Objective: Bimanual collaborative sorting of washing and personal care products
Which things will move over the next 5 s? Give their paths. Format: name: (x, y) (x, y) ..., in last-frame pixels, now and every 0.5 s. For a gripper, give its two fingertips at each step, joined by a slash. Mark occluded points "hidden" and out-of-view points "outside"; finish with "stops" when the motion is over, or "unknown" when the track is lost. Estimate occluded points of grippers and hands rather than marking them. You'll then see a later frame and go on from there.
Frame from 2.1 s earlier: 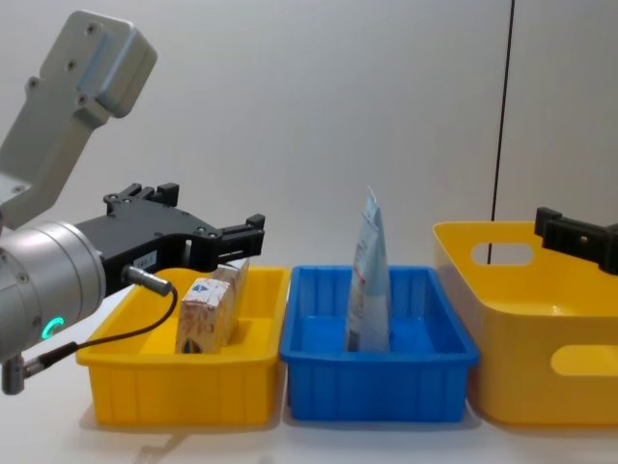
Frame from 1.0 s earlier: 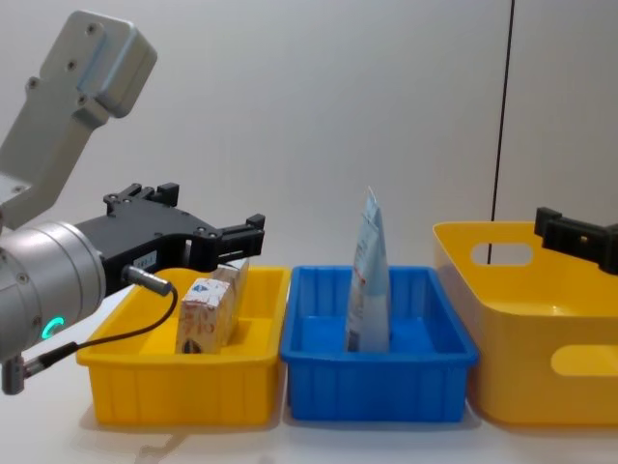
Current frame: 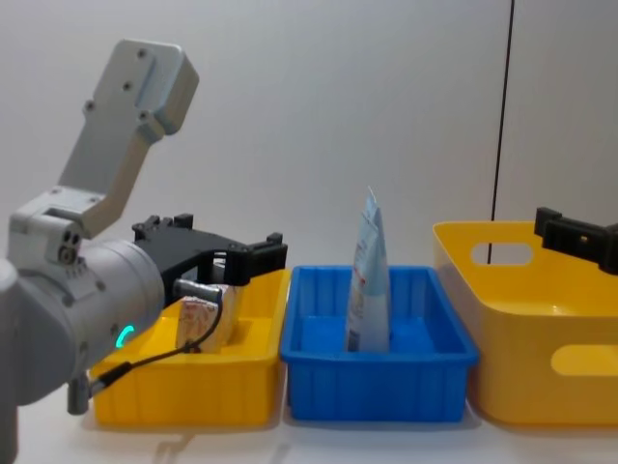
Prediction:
left gripper: (184, 222)/(275, 242) (176, 243)/(265, 260) (175, 263)/(262, 282) (174, 282)/(258, 302) (168, 293)/(251, 313) (162, 297)/(243, 317) (153, 302)/(234, 320) (154, 307)/(233, 323) (153, 306)/(230, 321) (170, 310)/(221, 321) (178, 313)/(217, 322)

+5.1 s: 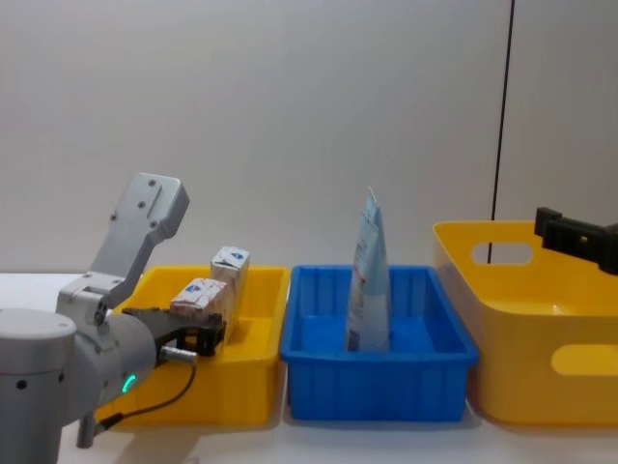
white carton with red leaf pattern: (197, 326) (191, 301) (180, 233) (197, 190) (229, 168) (261, 165) (312, 189) (372, 206) (396, 204) (405, 201) (416, 207)
left gripper: (179, 313)/(216, 322) (172, 284)/(210, 294) (160, 214)/(198, 224) (181, 169)/(215, 180) (212, 147)/(243, 157) (245, 141)/(272, 151) (295, 159)/(315, 172) (353, 174)/(374, 189) (376, 173)/(399, 188) (384, 169)/(407, 183) (394, 174)/(416, 189)

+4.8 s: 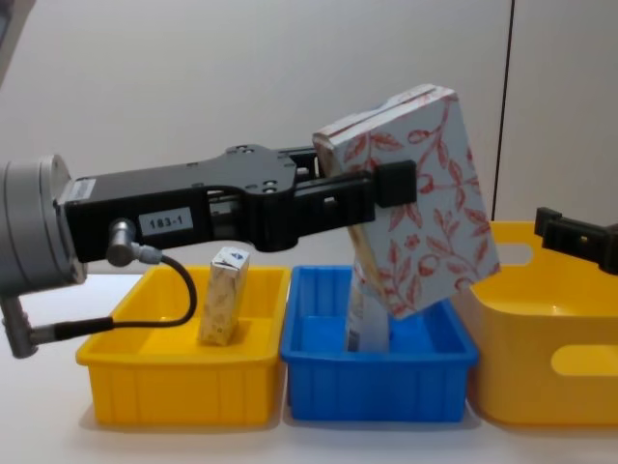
white carton with red leaf pattern: (408, 200) (428, 217) (411, 231) (396, 237) (389, 239) stops
left gripper: (387, 168)/(410, 183) (404, 182)/(424, 199) (388, 193)/(405, 212) (374, 197)/(390, 217) (368, 199)/(384, 219) stops
right gripper: (542, 221)/(616, 206) (542, 221)/(616, 206) (542, 221)/(616, 206) (541, 220)/(616, 205) (534, 209)/(608, 193) (519, 186)/(584, 166) (503, 163)/(559, 140) (501, 164)/(530, 138) (513, 172)/(509, 141) (563, 185)/(510, 151) (602, 213)/(509, 172)

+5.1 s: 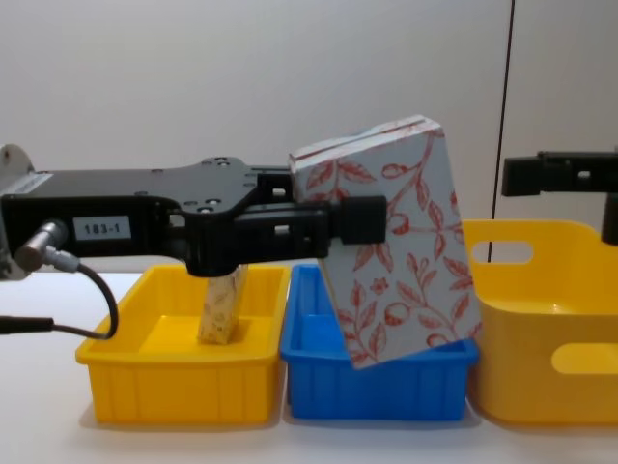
white carton with red leaf pattern: (386, 241) (386, 241) (386, 241) (386, 241) (386, 241) (385, 239) (378, 230) (385, 217) (437, 206) (495, 185) (552, 159)
left gripper: (365, 200)/(380, 219) (365, 200)/(380, 219) (365, 200)/(380, 219) (365, 200)/(380, 219) (365, 200)/(380, 219) (364, 198)/(381, 221) (361, 190)/(386, 227) (355, 182)/(385, 237) stops
right gripper: (608, 219)/(508, 177) (562, 235)/(470, 188) (515, 243)/(439, 193) (468, 264)/(410, 205) (425, 282)/(385, 223) (389, 294)/(365, 239) (377, 283)/(365, 250) (383, 270)/(376, 246) (435, 263)/(425, 239) (491, 243)/(478, 219) (545, 210)/(537, 191)

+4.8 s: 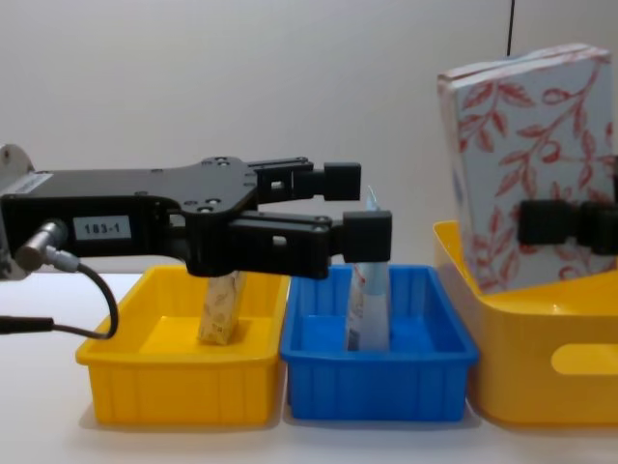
white carton with red leaf pattern: (530, 167) (585, 146) (607, 140) (596, 145) (560, 153) (540, 156) (530, 162) (528, 177) (528, 190) (514, 274) (466, 278)
right gripper: (523, 222)/(513, 201) (576, 192)/(574, 175) (596, 175)/(600, 162) (585, 177)/(596, 166) (547, 181)/(564, 171) (527, 181)/(545, 172) (518, 185)/(537, 177) (517, 200)/(537, 192) (517, 212)/(537, 204) (512, 215)/(552, 201) (505, 208)/(562, 188)

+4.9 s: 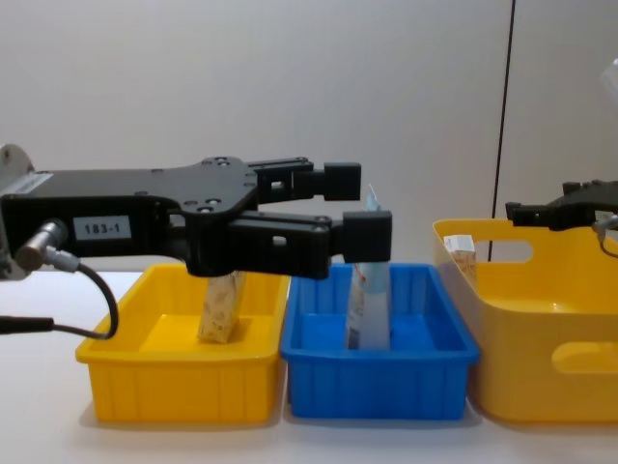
right gripper: (510, 211)/(568, 191) (484, 195)/(541, 173) (459, 179)/(515, 155) (427, 194)/(487, 166) (410, 219)/(475, 194) (380, 249)/(454, 230) (365, 261)/(438, 243) (350, 267)/(421, 250) (340, 266)/(406, 250) (340, 264)/(394, 250) (352, 258)/(381, 250)

